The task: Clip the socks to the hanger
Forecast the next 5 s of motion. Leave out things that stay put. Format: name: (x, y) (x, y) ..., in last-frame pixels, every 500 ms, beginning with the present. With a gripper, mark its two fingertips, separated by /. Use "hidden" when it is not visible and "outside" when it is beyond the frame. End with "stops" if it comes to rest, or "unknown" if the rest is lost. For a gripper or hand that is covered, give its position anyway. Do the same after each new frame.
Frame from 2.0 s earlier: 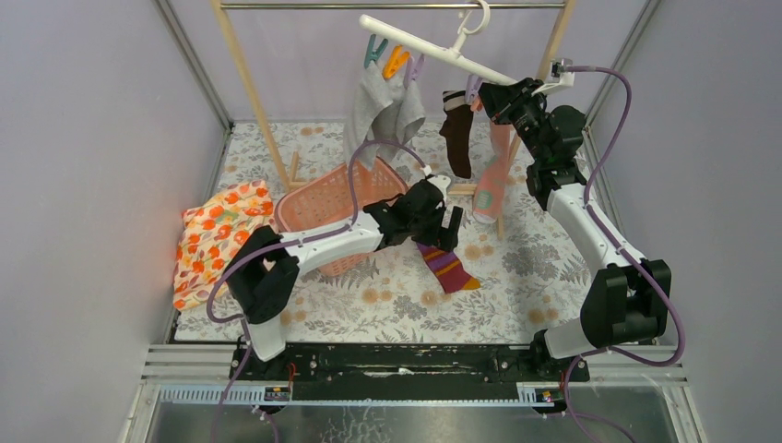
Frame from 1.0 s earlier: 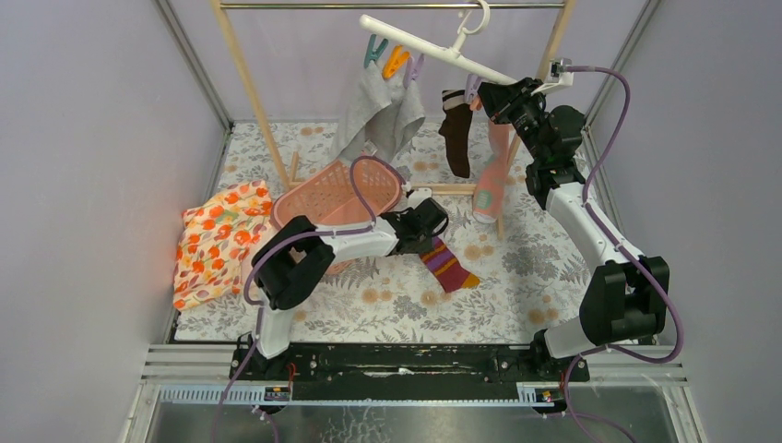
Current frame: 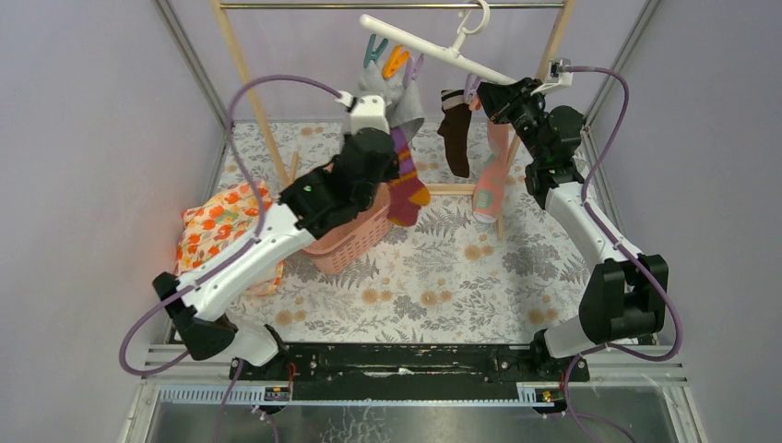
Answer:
purple and maroon striped sock: (404, 179) (341, 175) (340, 159) (391, 204) (399, 184) (421, 179) (437, 188) (448, 185) (454, 181) (455, 167) (458, 173)
white clip hanger: (448, 56) (448, 56) (448, 56) (448, 56) (448, 56) (446, 57) (446, 62) (446, 72) (441, 71) stops
grey socks: (387, 108) (380, 108) (382, 106) (387, 110) (390, 110) (386, 110) (381, 115) (380, 126) (374, 126) (377, 120) (375, 119)
dark brown sock: (456, 132) (455, 131) (455, 131) (453, 130) (453, 130) (458, 135) (459, 139) (462, 149) (458, 148) (455, 142) (455, 141)
robot's left gripper: (386, 150)/(386, 150) (314, 114)/(314, 114) (320, 115)/(320, 115) (384, 186)/(384, 186) (398, 174)/(398, 174) (433, 157)/(433, 157) (447, 163)/(447, 163) (457, 151)/(457, 151) (455, 148)/(455, 148) (454, 131)/(454, 131) (457, 137)/(457, 137)
robot's right gripper: (478, 85)/(481, 85) (477, 85)/(480, 85) (477, 85)/(480, 85) (477, 84)/(479, 84) (476, 84)/(478, 85) (478, 89)/(480, 89) (479, 95)/(481, 95) (479, 102)/(481, 101) (474, 100)/(475, 100) stops

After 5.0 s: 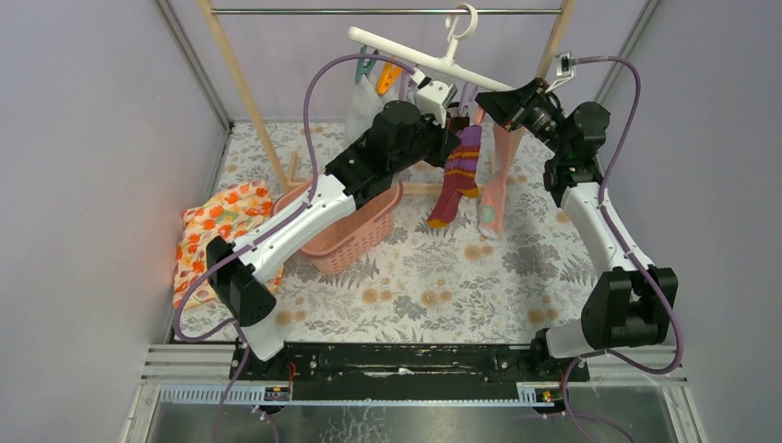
purple and maroon striped sock: (458, 174) (462, 165) (460, 163) (456, 161) (458, 160) (456, 158) (455, 157) (471, 145) (477, 139) (490, 135) (487, 133)
white clip hanger: (440, 66) (440, 65) (441, 63) (444, 58) (445, 56) (440, 57) (434, 59) (441, 56) (454, 52) stops
grey socks: (375, 119) (376, 116) (376, 112) (376, 102) (376, 99) (371, 106) (365, 110) (366, 105) (385, 85) (398, 109) (391, 108)
dark brown sock: (455, 141) (455, 140) (454, 137) (452, 133) (452, 132) (450, 130) hidden (466, 129) (462, 127) (470, 130) (465, 123)
pink sock: (497, 179) (496, 179) (496, 179) (496, 178) (496, 177) (496, 172) (491, 162) (496, 156) (507, 161) (505, 148) (506, 147)
robot's left gripper: (457, 138)/(457, 138) (462, 129)/(462, 129) (461, 122)/(461, 122) (464, 115)/(464, 115) (465, 114)/(465, 114) (462, 114)/(462, 114) (461, 111)/(461, 111) (448, 109)/(465, 115) (435, 110)/(464, 119) (407, 121)/(441, 129) (320, 136)/(359, 131)
robot's right gripper: (476, 95)/(477, 95) (474, 95)/(475, 95) (475, 95)/(476, 95) (475, 95)/(476, 94) (476, 93)/(477, 93) (468, 106)/(473, 106) (465, 112)/(472, 113) (474, 123)/(481, 122) (501, 122)/(515, 124) (517, 124)/(531, 127) (521, 126)/(521, 126)

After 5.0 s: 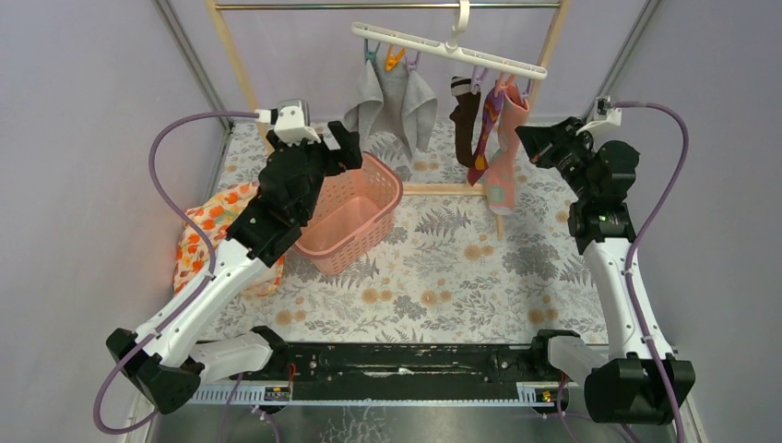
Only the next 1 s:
robot's left gripper: (318, 138)/(357, 133) (313, 179)/(349, 169) (314, 217)/(347, 207)
robot's right gripper: (520, 127)/(520, 127) (501, 155)/(514, 161) (496, 192)/(510, 198)

